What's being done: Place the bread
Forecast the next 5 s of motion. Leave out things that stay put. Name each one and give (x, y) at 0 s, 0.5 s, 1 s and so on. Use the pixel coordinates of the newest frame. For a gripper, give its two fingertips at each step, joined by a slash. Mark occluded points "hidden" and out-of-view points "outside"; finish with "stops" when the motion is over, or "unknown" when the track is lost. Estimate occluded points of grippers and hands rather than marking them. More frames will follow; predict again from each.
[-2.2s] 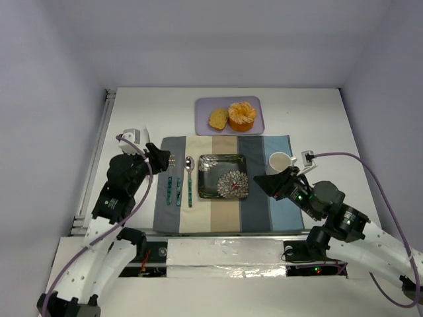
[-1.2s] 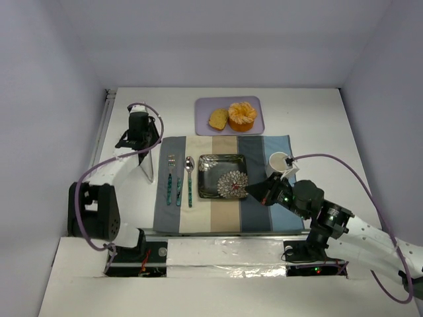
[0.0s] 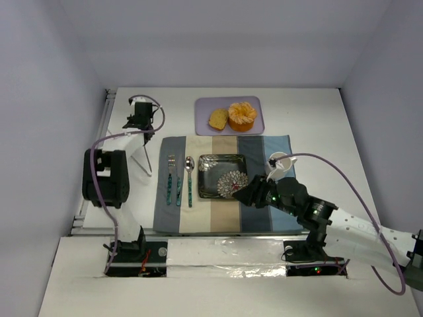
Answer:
metal tongs: (137, 145) (168, 142) (185, 149) (192, 160) (195, 162) (199, 159) (211, 150) (227, 144) (229, 145) (229, 143) (229, 141)
robot's left gripper: (141, 132)/(142, 131) (174, 112)/(175, 112) (192, 137)/(193, 138) (197, 145)/(197, 145) (199, 146)/(199, 146) (197, 142)/(197, 151) (196, 147)/(202, 156) (182, 152)/(198, 158) (170, 158)/(188, 165) (171, 161)/(189, 170) (170, 161)/(188, 170)
robot's right gripper: (232, 193)/(239, 193) (210, 182)/(221, 180) (191, 177)/(198, 173) (178, 186)/(183, 183) (181, 185)/(183, 183) (187, 182)/(190, 181) (202, 165)/(207, 165) (218, 165)/(224, 167) (222, 160)/(228, 162) (224, 156)/(231, 158) (222, 155)/(228, 157)

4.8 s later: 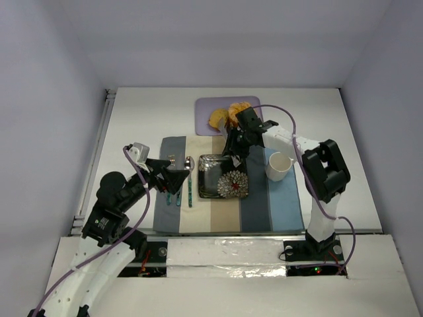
metal tongs: (229, 141) (229, 141) (233, 145) (235, 186) (233, 197) (233, 170) (253, 138) (256, 130) (255, 133) (256, 133) (247, 163)
slice of bread: (218, 119) (216, 118) (218, 118) (209, 157) (206, 169) stops
round orange bun: (242, 116) (242, 116) (242, 116) (242, 116) (242, 116) (242, 116) (242, 116) (241, 116) (240, 116) (237, 117) (219, 143)
robot's right gripper: (223, 155)/(230, 158) (221, 154)/(224, 155) (226, 161)/(228, 162) (230, 203)/(232, 204) (227, 214)/(233, 215) (226, 187)/(233, 187) (251, 143)/(257, 145) (250, 145)/(258, 147) (247, 147)/(253, 149) (250, 144)/(253, 145) (241, 181)/(243, 181)

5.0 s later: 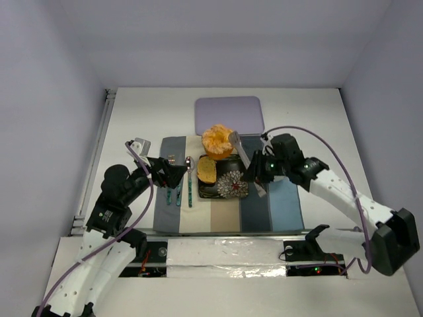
metal tongs: (247, 162) (254, 183) (261, 193) (260, 189) (269, 162) (305, 128) (317, 127) (317, 133) stops
round orange bun: (218, 141) (225, 160) (233, 172) stops
robot's right gripper: (241, 178)/(243, 179) (247, 198)/(249, 199) (254, 211)/(256, 211) (251, 208)/(257, 210) (254, 175)/(258, 176) (285, 130)/(288, 131) (308, 141)/(312, 142) (307, 146)/(317, 150) (303, 141)/(320, 148) (302, 122)/(302, 122) (256, 165)/(256, 165)

